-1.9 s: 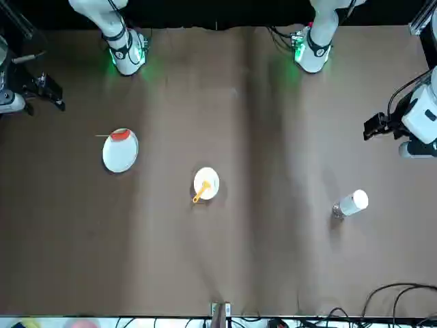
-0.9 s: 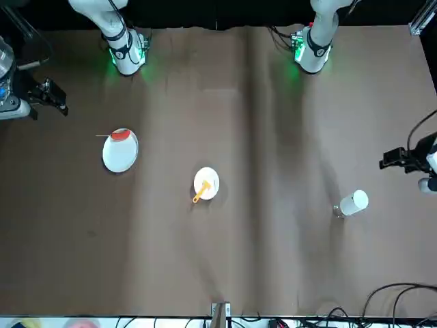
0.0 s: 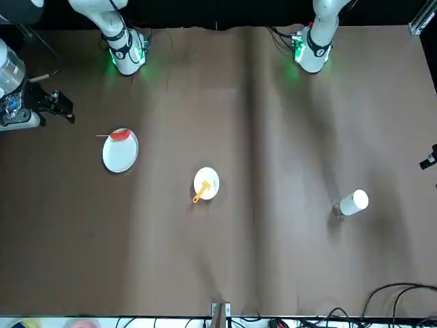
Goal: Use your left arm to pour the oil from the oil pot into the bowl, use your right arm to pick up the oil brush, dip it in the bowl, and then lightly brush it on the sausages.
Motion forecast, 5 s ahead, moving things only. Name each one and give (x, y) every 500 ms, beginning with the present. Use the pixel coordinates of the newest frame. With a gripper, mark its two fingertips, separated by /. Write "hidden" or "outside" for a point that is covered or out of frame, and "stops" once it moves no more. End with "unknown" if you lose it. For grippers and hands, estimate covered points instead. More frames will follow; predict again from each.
oil bottle with white cap: (351, 204) (351, 204) (351, 204) (351, 204) (351, 204) (351, 204) (351, 204) (351, 205) (350, 207) (343, 212) (321, 217)
left gripper: (74, 119)/(72, 123) (71, 118)/(69, 122) (74, 116)/(72, 120) (78, 114)/(76, 118) stops
right gripper: (421, 166)/(436, 191) (408, 179)/(424, 208) (391, 183)/(403, 213) (372, 186)/(380, 216) (356, 189)/(361, 219) (353, 190)/(358, 220) (345, 195)/(353, 223) (339, 199)/(348, 226) (336, 202)/(344, 225) (330, 207)/(335, 225) (307, 213)/(310, 230)

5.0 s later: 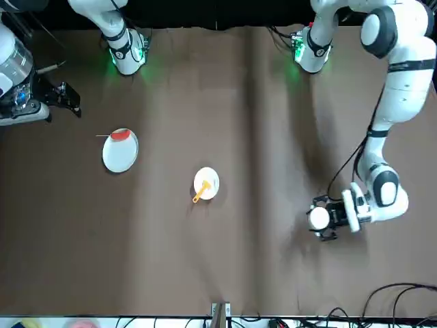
oil bottle with white cap: (321, 217) (280, 219) (246, 215) (231, 199) (223, 183) (223, 177) (224, 180) (235, 188) (263, 197) (303, 198) (340, 185)
left gripper: (81, 112)/(79, 116) (82, 112)/(80, 116) (105, 108)/(104, 112) (128, 121)/(127, 125) (147, 130)/(146, 134) (162, 136)/(160, 140) (174, 152)/(173, 156) (182, 173)/(180, 176) (184, 192)/(183, 195) (187, 201)/(186, 204) (194, 199)/(194, 203)
right gripper: (307, 213)/(310, 230) (275, 210)/(279, 232) (244, 206)/(248, 228) (232, 191)/(235, 210) (226, 176)/(226, 194) (228, 171)/(225, 189) (228, 174)/(227, 192) (237, 179)/(239, 199) (262, 187)/(266, 208) (300, 188)/(303, 210) (331, 178)/(332, 198)

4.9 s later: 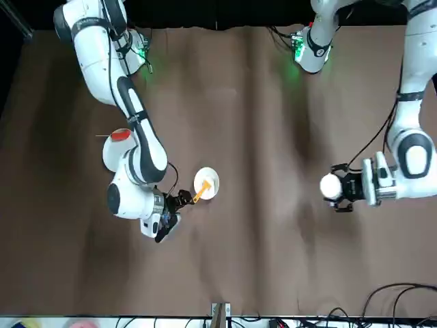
oil bottle with white cap: (334, 187) (358, 179) (361, 181) (367, 183) (369, 184) (368, 185) (367, 186) (369, 187) (369, 187) (368, 187) (371, 183)
orange oil brush: (203, 190) (203, 190) (203, 189) (203, 189) (203, 189) (203, 189) (203, 189) (199, 187) (184, 172) (162, 170) (133, 158)
left gripper: (193, 200)/(193, 204) (195, 196)/(197, 201) (194, 193)/(199, 200) (194, 192)/(199, 200) (195, 193)/(199, 200) (196, 194)/(199, 199) (198, 195)/(199, 197) (196, 190)/(197, 193) (180, 177)/(182, 180) (154, 176)/(156, 180) (125, 165)/(127, 169)
right gripper: (327, 179)/(327, 200) (344, 175)/(346, 193) (345, 178)/(348, 195) (350, 181)/(355, 198) (352, 183)/(356, 199) (353, 183)/(357, 199) (353, 184)/(358, 200) (355, 184)/(359, 200) (355, 184)/(359, 200) (356, 180)/(367, 204) (359, 179)/(371, 204)

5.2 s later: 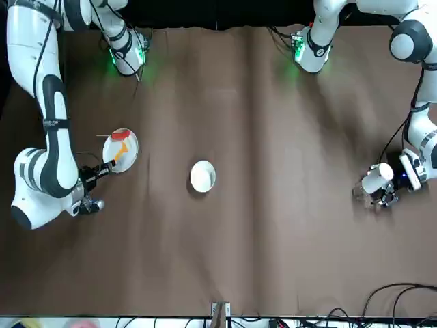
orange oil brush: (121, 152) (116, 146) (115, 145) (106, 152) (105, 153) (114, 146) (127, 145) (135, 145) (160, 150) (188, 171) (199, 177)
left gripper: (113, 161)/(115, 164) (108, 155)/(110, 158) (108, 154)/(110, 157) (99, 160)/(102, 163) (99, 162)/(102, 163) (111, 157)/(114, 158) (125, 156)/(128, 157) (134, 156)/(137, 157) (154, 159)/(157, 162) (180, 176)/(181, 179) (190, 180)/(190, 184)
right gripper: (361, 178)/(371, 204) (380, 170)/(393, 196) (386, 170)/(395, 199) (369, 176)/(377, 206) (352, 179)/(366, 203) (347, 173)/(359, 184) (351, 159)/(353, 163) (358, 150)/(359, 154) (360, 146)/(362, 150) (370, 147)/(372, 151) (374, 148)/(375, 152)

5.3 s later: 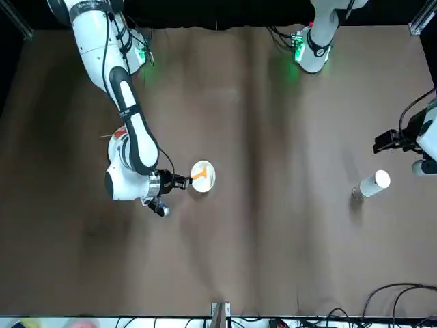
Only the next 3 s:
orange oil brush: (200, 175) (200, 180) (200, 184) stops
left gripper: (192, 178)/(192, 182) (191, 181)/(190, 186) (189, 183)/(188, 189) (174, 182)/(174, 186) (146, 168)/(146, 172) (121, 142)/(120, 146) (109, 124)/(107, 129)

